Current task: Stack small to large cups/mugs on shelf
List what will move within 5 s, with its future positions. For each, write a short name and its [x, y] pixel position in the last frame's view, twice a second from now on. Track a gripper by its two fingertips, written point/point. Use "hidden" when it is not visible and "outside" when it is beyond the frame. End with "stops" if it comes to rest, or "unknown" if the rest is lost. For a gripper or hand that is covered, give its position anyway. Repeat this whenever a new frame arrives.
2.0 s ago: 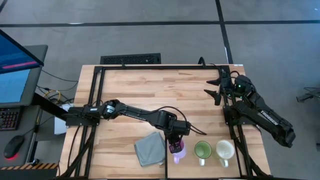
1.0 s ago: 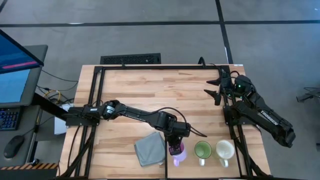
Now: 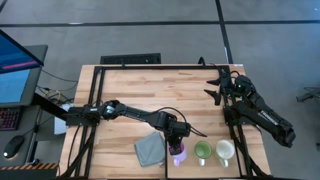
purple mug: [178, 152] [180, 154] [182, 147] [179, 128] [174, 119] [175, 121] [177, 125] [175, 127] stops
robot's left gripper: [177, 144]/[177, 144] [179, 144]/[179, 144] [181, 138]/[181, 138] [177, 119]/[177, 119] [172, 110]/[172, 110] [169, 112]/[169, 112] [175, 116]/[175, 116] [175, 118]/[175, 118] [174, 118]/[174, 118] [173, 119]/[173, 119] [175, 120]/[175, 121]

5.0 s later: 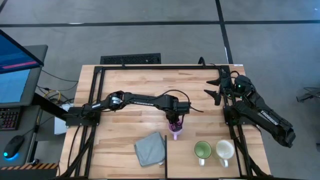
robot's left gripper: [175, 120]/[175, 121] [175, 120]/[175, 121] [176, 120]/[177, 122] [175, 118]/[178, 124] [175, 112]/[178, 119] [164, 89]/[165, 99] [150, 77]/[151, 88] [133, 60]/[136, 71] [122, 66]/[126, 75] [114, 76]/[119, 83] [114, 82]/[119, 88]

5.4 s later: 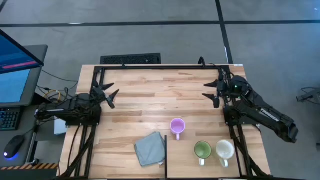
robot's right gripper: [202, 94]/[204, 85] [201, 93]/[203, 85] [202, 90]/[202, 82] [207, 97]/[205, 87] [200, 104]/[198, 94] [190, 117]/[188, 108] [185, 121]/[183, 112] [179, 122]/[178, 114] [177, 124]/[176, 116] stops

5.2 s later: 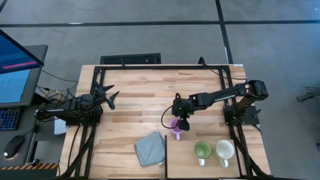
purple mug: [178, 127] [178, 127] [178, 127] [178, 127] [178, 127] [177, 128] [177, 128] [178, 128] [179, 130] [180, 137] [181, 145]
robot's right gripper: [176, 125]/[175, 117] [175, 125]/[174, 117] [175, 124]/[174, 116] [175, 124]/[174, 116] [174, 123]/[174, 117] [174, 121]/[174, 119] [174, 120]/[174, 120] [175, 120]/[175, 120] [176, 120]/[176, 120] [178, 126]/[178, 126] [179, 134]/[179, 134]

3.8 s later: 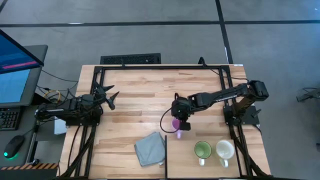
purple mug: [179, 127] [180, 134] [181, 142] [181, 148] [181, 151] [181, 153] stops
robot's right gripper: [176, 118]/[176, 118] [178, 121]/[178, 121] [180, 131]/[180, 131] [179, 138]/[179, 138] [178, 141]/[178, 141] [179, 143]/[179, 143] [179, 144]/[179, 143] stops

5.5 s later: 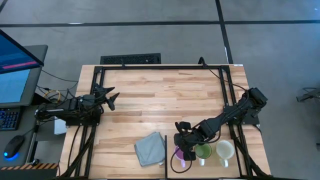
robot's right gripper: [180, 147]/[179, 142] [179, 147]/[178, 142] [179, 147]/[178, 142] [179, 146]/[178, 140] [181, 145]/[180, 139] [183, 128]/[182, 122] [197, 98]/[197, 91] [217, 70]/[220, 65] [226, 71]/[230, 67] [229, 70]/[233, 66] [225, 68]/[229, 65]

